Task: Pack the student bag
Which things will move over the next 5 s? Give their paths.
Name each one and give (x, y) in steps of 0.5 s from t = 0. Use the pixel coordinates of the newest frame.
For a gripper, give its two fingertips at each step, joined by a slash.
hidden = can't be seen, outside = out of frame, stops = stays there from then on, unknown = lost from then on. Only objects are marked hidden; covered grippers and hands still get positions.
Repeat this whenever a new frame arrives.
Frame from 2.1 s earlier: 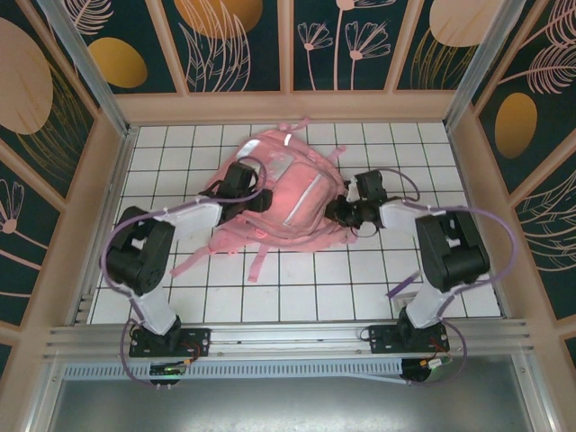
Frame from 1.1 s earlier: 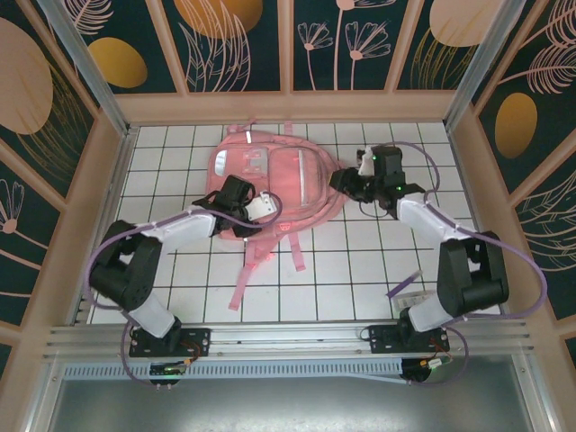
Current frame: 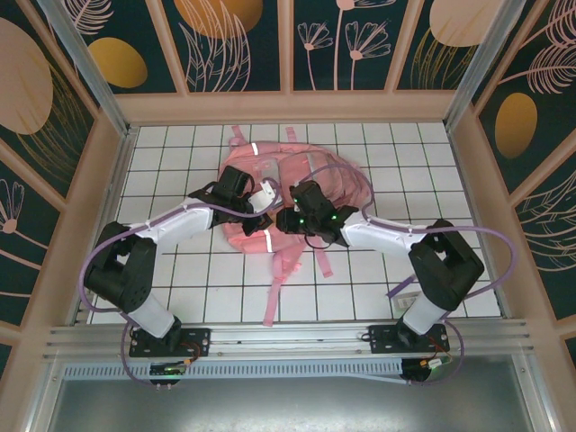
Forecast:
pink backpack: (289, 194) (289, 194) (283, 189) (276, 181) (270, 172) (269, 173) (266, 175) (266, 179) (267, 184) stops
robot's left gripper: (272, 220)/(272, 220) (268, 217)/(268, 217) (263, 215)/(263, 215) (240, 178)/(246, 191) (239, 174)/(255, 187) (221, 208)/(238, 200) (213, 228)/(228, 216) (191, 201)/(209, 188) (213, 214)/(232, 201) (218, 215)/(232, 202) (224, 200)/(224, 200)
robot's right gripper: (280, 220)/(287, 221) (296, 218)/(297, 218) (345, 215)/(345, 215) (336, 221)/(344, 222) (321, 197)/(331, 192) (310, 202)/(320, 195) (313, 202)/(313, 202) (270, 240)/(270, 239) (257, 232)/(258, 231) (244, 219)/(244, 219) (269, 226)/(269, 226)

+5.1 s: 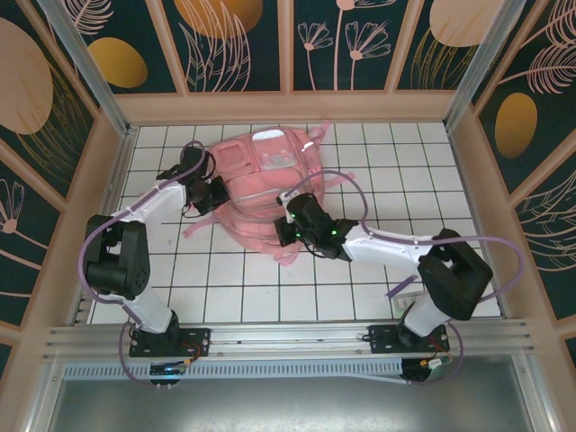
pink backpack: (267, 188) (264, 188) (258, 188) (257, 190) (257, 191) (259, 191) (261, 191) (261, 191) (261, 191) (258, 193) (259, 197)
robot's left gripper: (223, 200)/(224, 200) (220, 191)/(220, 191) (190, 182)/(208, 172) (208, 214)/(223, 201) (218, 203)/(218, 203) (215, 205)/(215, 205) (225, 200)/(239, 200) (268, 196)/(285, 202) (274, 203)/(274, 203) (273, 197)/(273, 197) (277, 200)/(277, 200)
robot's right gripper: (279, 223)/(279, 223) (304, 209)/(304, 209) (249, 215)/(249, 215) (238, 219)/(238, 219) (255, 229)/(256, 229) (302, 203)/(302, 203) (306, 196)/(315, 194) (332, 180)/(361, 182) (315, 203)/(337, 192) (286, 219)/(294, 198) (275, 219)/(275, 219)

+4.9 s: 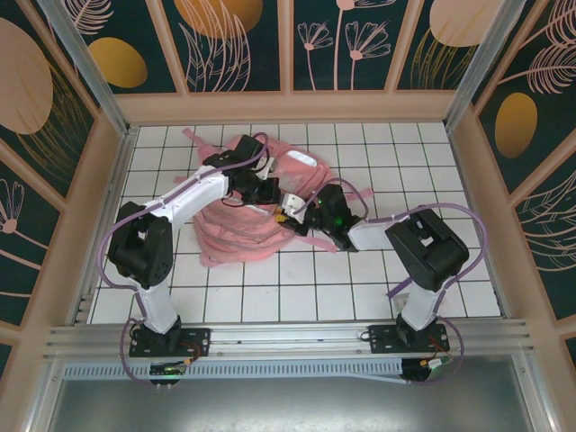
pink backpack: (258, 196) (261, 202) (264, 203) (265, 203) (265, 203) (266, 203) (268, 203) (272, 204) (279, 206) (284, 216) (288, 216)
robot's left gripper: (277, 200)/(277, 200) (280, 202)/(280, 202) (286, 197)/(286, 196) (288, 196)/(288, 196) (287, 195)/(287, 195) (255, 194)/(265, 196) (262, 219)/(272, 221) (268, 224)/(268, 224) (255, 226)/(255, 226) (267, 228)/(267, 228) (239, 211)/(239, 211)
robot's right gripper: (276, 217)/(277, 212) (266, 232)/(267, 229) (258, 260)/(260, 246) (282, 230)/(283, 216) (274, 220)/(274, 214) (277, 216)/(277, 215) (278, 215)/(278, 215) (280, 216)/(280, 215) (296, 220)/(297, 204) (274, 224)/(274, 222) (287, 220)/(287, 218)

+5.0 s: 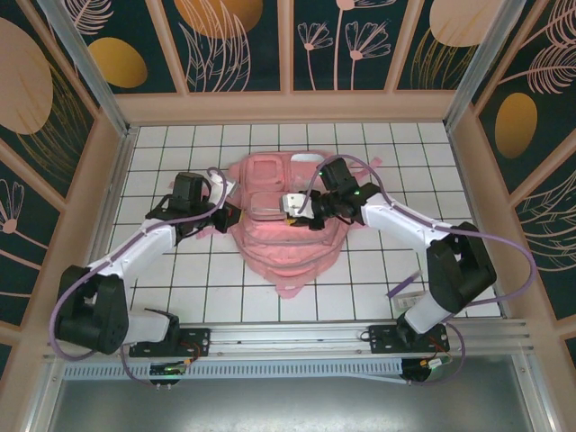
pink backpack: (288, 216) (295, 218) (296, 219) (290, 216) (279, 212) (282, 210) (289, 207) (293, 206) stops
robot's left gripper: (239, 211)/(239, 211) (231, 191)/(242, 199) (255, 194)/(262, 219) (270, 202)/(270, 202) (248, 182)/(248, 182) (251, 190)/(251, 190) (274, 198)/(274, 198) (279, 197)/(279, 197) (280, 197)/(280, 197) (279, 194)/(279, 194) (276, 191)/(276, 191)
robot's right gripper: (287, 220)/(287, 218) (288, 222)/(288, 220) (289, 213)/(288, 210) (300, 200)/(322, 174) (393, 224)/(407, 256) (401, 263)/(410, 280) (393, 266)/(399, 273) (395, 253)/(409, 271) (377, 279)/(387, 298) (379, 286)/(381, 293) (376, 275)/(378, 278)

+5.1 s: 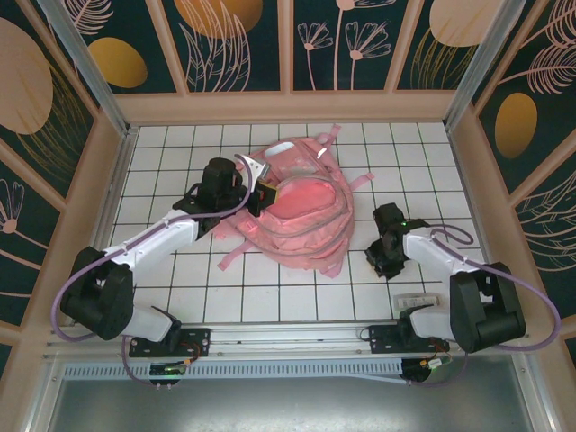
small clear stationery case: (417, 301) (417, 301) (417, 301) (417, 301) (417, 301) (417, 301) hidden (420, 291) (426, 290) (430, 288) (432, 287)
robot's left gripper: (276, 191)/(276, 191) (280, 184)/(280, 184) (288, 182)/(288, 182) (288, 185)/(288, 185) (289, 188)/(289, 188) (290, 191)/(290, 191) (291, 190)/(291, 190) (290, 190)/(290, 190) (286, 193)/(286, 193) (285, 197)/(285, 197) (284, 198)/(285, 198)
robot's right gripper: (374, 268)/(376, 271) (359, 244)/(361, 246) (313, 203)/(315, 206) (317, 184)/(325, 197) (399, 268)/(412, 299) (409, 275)/(404, 304) (404, 287)/(400, 309) (408, 247)/(409, 274) (431, 275)/(427, 300) (415, 237)/(423, 263) (422, 248)/(423, 279)

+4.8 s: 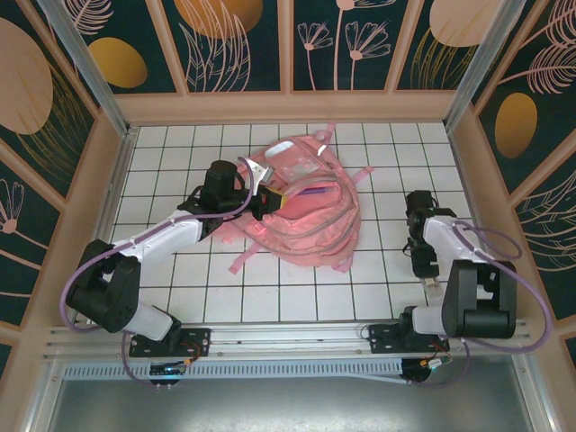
small clear stationery case: (431, 287) (434, 286) (428, 270) (423, 277) (418, 284) (417, 284) (416, 283) (415, 282) (410, 279) (404, 275) (398, 271)
robot's right gripper: (422, 241)/(426, 271) (430, 270)/(423, 301) (439, 272)/(430, 297) (429, 276)/(432, 289) (422, 267)/(442, 282) (397, 239)/(415, 266) (398, 243)/(415, 267) (410, 236)/(430, 263) (397, 257)/(414, 282) (393, 248)/(409, 272) (386, 249)/(408, 272)

